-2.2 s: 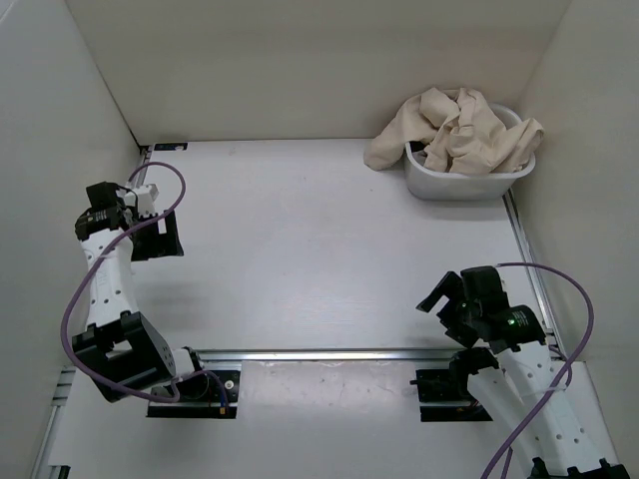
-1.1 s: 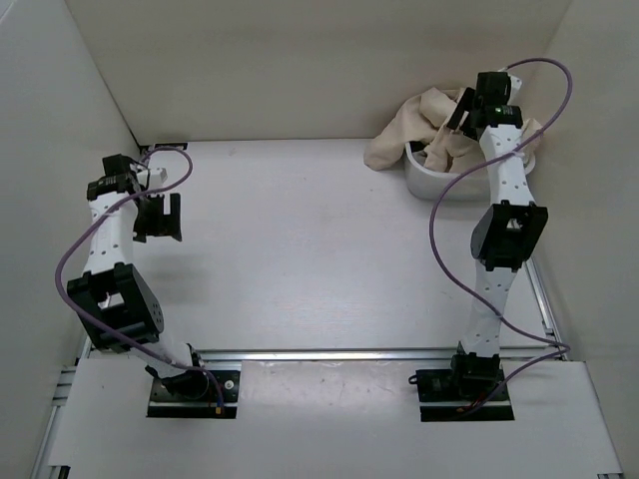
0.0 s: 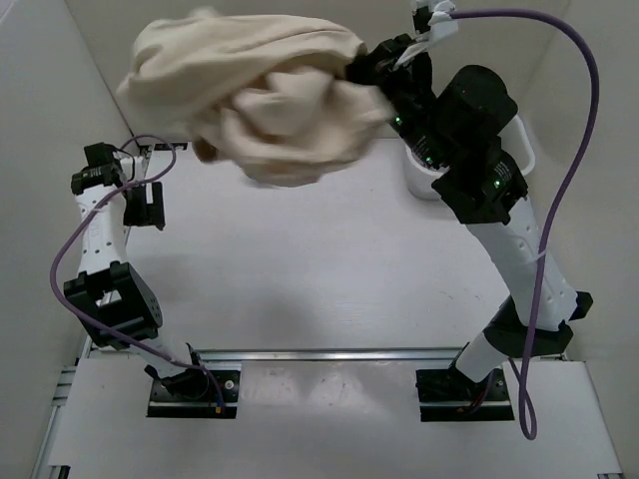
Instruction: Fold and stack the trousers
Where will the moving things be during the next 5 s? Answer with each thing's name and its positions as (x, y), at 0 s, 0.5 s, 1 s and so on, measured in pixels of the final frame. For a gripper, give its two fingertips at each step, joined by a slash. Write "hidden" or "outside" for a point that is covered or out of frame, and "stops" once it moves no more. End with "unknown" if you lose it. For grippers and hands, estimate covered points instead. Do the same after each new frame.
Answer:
beige trousers: (256, 95) (310, 214) (339, 242) (339, 241) (339, 241) (339, 241) (339, 241) (338, 237) (337, 233) (345, 276) (345, 277)
robot's left gripper: (127, 230)/(161, 227) (114, 215)/(150, 215) (185, 223)/(213, 238) (282, 189)/(296, 221) (317, 238)/(326, 261) (325, 289)/(328, 293) (279, 264)/(280, 264) (264, 284)/(274, 296) (222, 263)/(224, 264) (172, 226)/(191, 236) (178, 275)/(192, 291)
robot's right gripper: (325, 57)/(325, 57) (339, 194)/(342, 194) (356, 211)/(388, 214) (378, 261)/(408, 263) (383, 261)/(415, 265) (375, 263)/(401, 274) (366, 256)/(393, 264) (364, 253)/(368, 254) (406, 241)/(406, 241) (432, 237)/(447, 245) (425, 246)/(455, 261)

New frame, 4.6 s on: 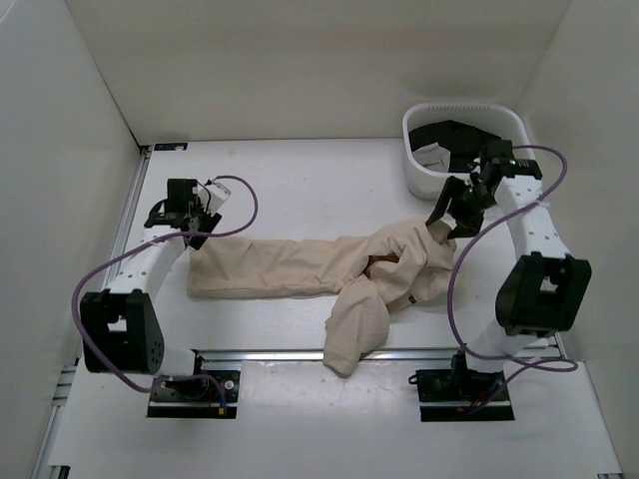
beige trousers: (345, 277) (345, 277) (339, 267) (340, 263) (339, 261) (335, 259) (335, 244) (337, 232) (315, 239) (310, 239) (310, 239)
robot's left gripper: (176, 225)/(195, 238) (180, 276)/(195, 293) (175, 258)/(175, 258) (203, 191)/(226, 212) (317, 298)/(325, 324) (348, 306)/(353, 317) (255, 226)/(255, 226) (190, 202)/(190, 202) (165, 192)/(179, 205) (137, 227)/(161, 251) (155, 255)/(177, 278)
robot's right gripper: (426, 223)/(446, 236) (426, 260)/(455, 277) (428, 273)/(428, 273) (412, 242)/(412, 242) (418, 248)/(418, 248) (422, 252)/(422, 252) (450, 243)/(450, 243) (446, 212)/(446, 212) (383, 180)/(408, 188) (410, 243)/(439, 254) (387, 270)/(414, 281)

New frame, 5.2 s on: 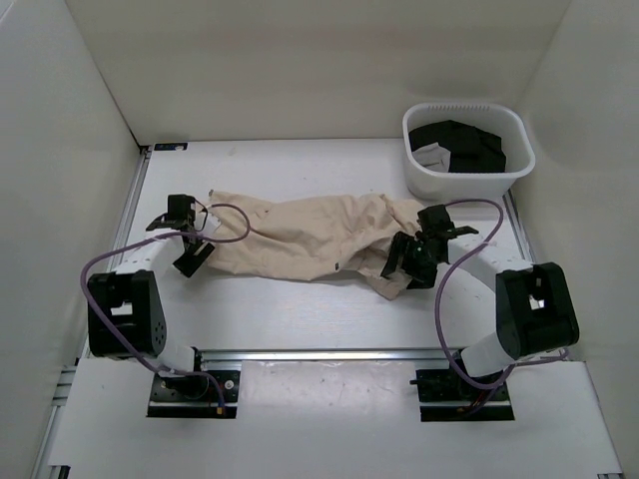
beige trousers: (310, 239) (313, 231) (325, 214) (322, 243) (317, 242) (323, 234) (335, 238) (342, 239) (342, 239) (335, 243) (326, 271)
robot's left gripper: (159, 251)/(182, 270) (155, 224)/(155, 224) (110, 202)/(110, 202) (132, 292)/(132, 292) (129, 277)/(129, 277) (154, 257)/(155, 259) (153, 249)/(178, 270) (155, 272)/(183, 284) (184, 269)/(186, 269) (142, 289)/(142, 289) (109, 309)/(128, 334)
robot's right gripper: (382, 274)/(406, 286) (422, 230)/(422, 230) (457, 209)/(457, 209) (447, 329)/(447, 329) (449, 293)/(449, 293) (435, 259)/(435, 259) (462, 266)/(462, 266) (465, 267)/(465, 267) (467, 265)/(467, 265) (468, 273)/(468, 273) (444, 308)/(479, 321)

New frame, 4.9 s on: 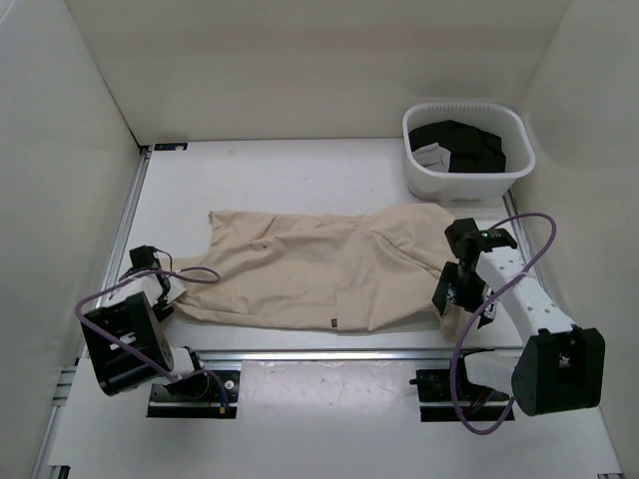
beige trousers: (326, 271) (326, 271) (325, 271) (322, 270) (321, 269) (322, 273) (320, 285) (319, 290) (319, 290) (319, 290) (306, 282)
robot's left gripper: (114, 314)/(131, 334) (91, 279)/(116, 302) (109, 300)/(135, 318) (103, 304)/(129, 322) (100, 305)/(126, 324) (99, 307)/(126, 326) (99, 314)/(126, 332) (102, 233)/(134, 245) (209, 214)/(231, 222) (217, 232)/(217, 232) (181, 212)/(181, 212)
robot's right gripper: (444, 313)/(478, 325) (449, 305)/(461, 322) (443, 322)/(443, 322) (463, 290)/(474, 296) (466, 271)/(481, 301) (460, 303)/(460, 306) (482, 314)/(494, 347) (506, 258)/(532, 288) (483, 240)/(510, 264) (477, 244)/(499, 268) (486, 254)/(486, 254)

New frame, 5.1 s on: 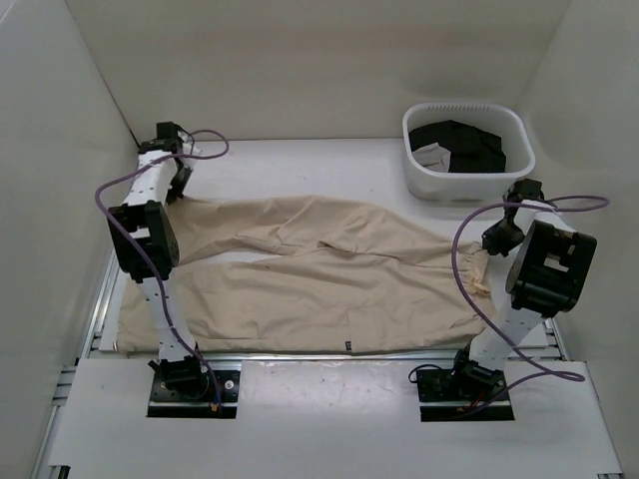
beige trousers: (304, 280) (305, 280) (309, 294) (310, 294) (309, 295) (307, 297) (303, 306) (292, 276) (297, 306) (304, 313) (308, 315)
robot's left gripper: (169, 203)/(169, 203) (125, 203)/(125, 203) (130, 267)/(130, 267) (134, 280)/(134, 280) (128, 280)/(128, 280) (108, 236)/(108, 236) (102, 308)/(102, 308) (80, 203)/(80, 203) (115, 333)/(115, 333) (102, 319)/(102, 319) (106, 342)/(121, 354)
robot's right gripper: (487, 253)/(487, 253) (491, 246)/(492, 247) (487, 235)/(507, 262) (466, 230)/(468, 262) (467, 257)/(468, 279) (484, 248)/(485, 250) (472, 314)/(473, 316) (477, 242)/(479, 244) (478, 305)/(479, 308) (492, 304)/(492, 306) (498, 305)/(512, 339)

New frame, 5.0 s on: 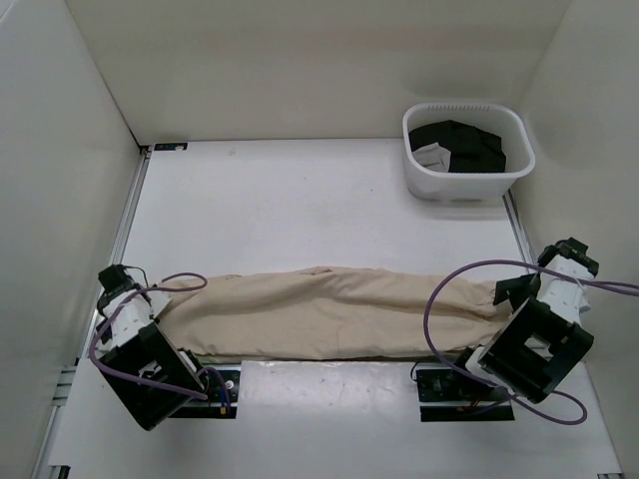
beige trousers: (309, 315) (308, 314) (308, 314) (308, 314) (308, 314) (308, 314) (307, 313) (304, 260) (303, 255) stops
robot's left gripper: (105, 342)/(121, 354) (55, 288)/(82, 306) (102, 340)/(125, 357) (115, 302)/(137, 312) (132, 270)/(143, 274) (132, 255)/(154, 263) (153, 318)/(174, 329) (156, 262)/(178, 272) (116, 263)/(147, 274) (92, 260)/(123, 269) (109, 282)/(114, 283)
robot's right gripper: (498, 305)/(512, 339) (513, 254)/(536, 287) (449, 283)/(459, 290) (437, 310)/(438, 310) (438, 260)/(439, 261) (435, 258)/(455, 271) (419, 319)/(445, 332) (413, 256)/(437, 271) (435, 256)/(464, 275) (431, 282)/(459, 301) (434, 287)/(456, 304)

